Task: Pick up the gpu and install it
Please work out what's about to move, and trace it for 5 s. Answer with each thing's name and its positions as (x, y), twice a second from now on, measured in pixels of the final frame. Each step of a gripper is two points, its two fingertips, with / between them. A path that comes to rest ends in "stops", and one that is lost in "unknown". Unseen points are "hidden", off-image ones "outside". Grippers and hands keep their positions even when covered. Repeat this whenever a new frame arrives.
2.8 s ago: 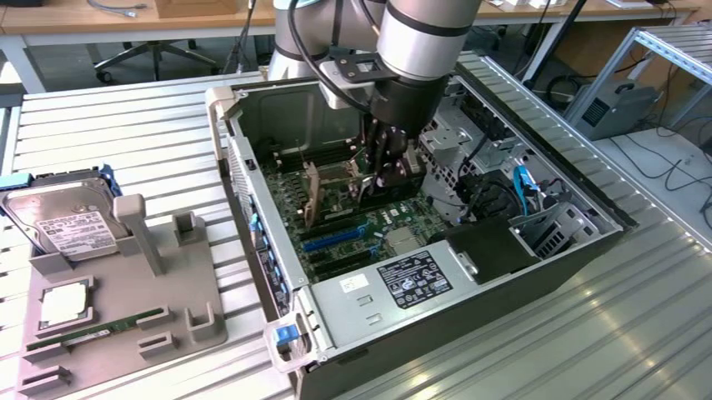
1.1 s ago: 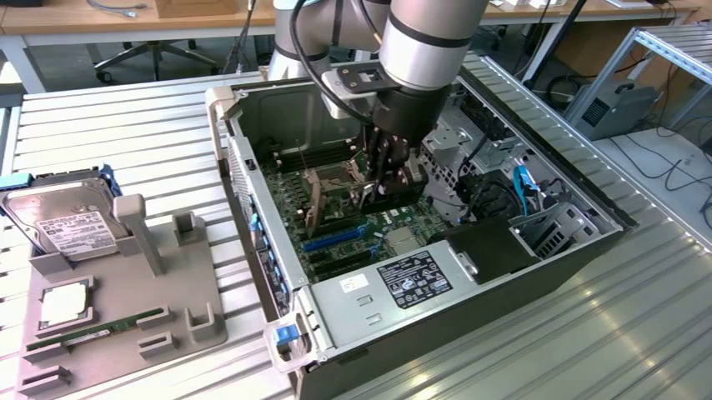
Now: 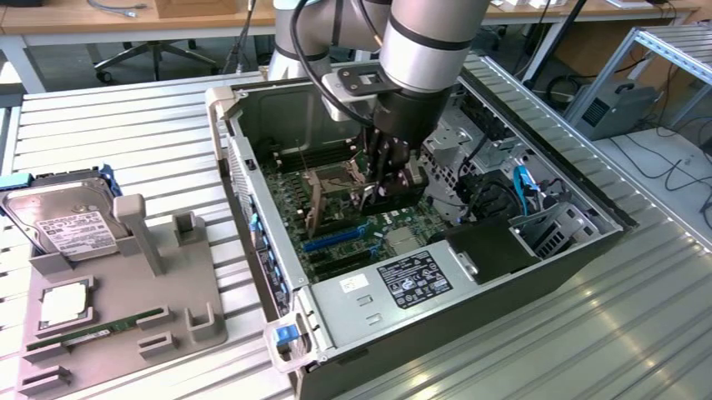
graphics card with metal bracket: (368, 203) (369, 204) (370, 205) (370, 206) (371, 209) (372, 211) (373, 213) (370, 216) (367, 218) stops
gripper: (373, 190)/(378, 200) (373, 191)/(378, 201) (373, 192)/(378, 202) (374, 193)/(379, 203) (374, 194)/(379, 204) (375, 197)/(380, 207) (375, 200)/(380, 210) (371, 203)/(376, 213) (370, 207)/(375, 217) stops

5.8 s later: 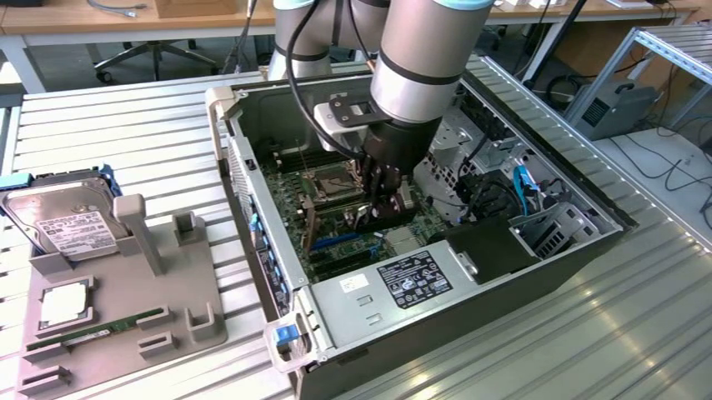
graphics card with metal bracket: (363, 222) (362, 222) (360, 221) (358, 218) (356, 216) (349, 216) (343, 216) (339, 217) (338, 218) stops
gripper: (367, 210)/(372, 220) (367, 209)/(372, 219) (365, 206)/(369, 216) (363, 205)/(368, 215) (360, 203)/(365, 213) (353, 203)/(358, 212) (347, 203)/(352, 212) (343, 205)/(348, 215) (340, 207)/(344, 217) stops

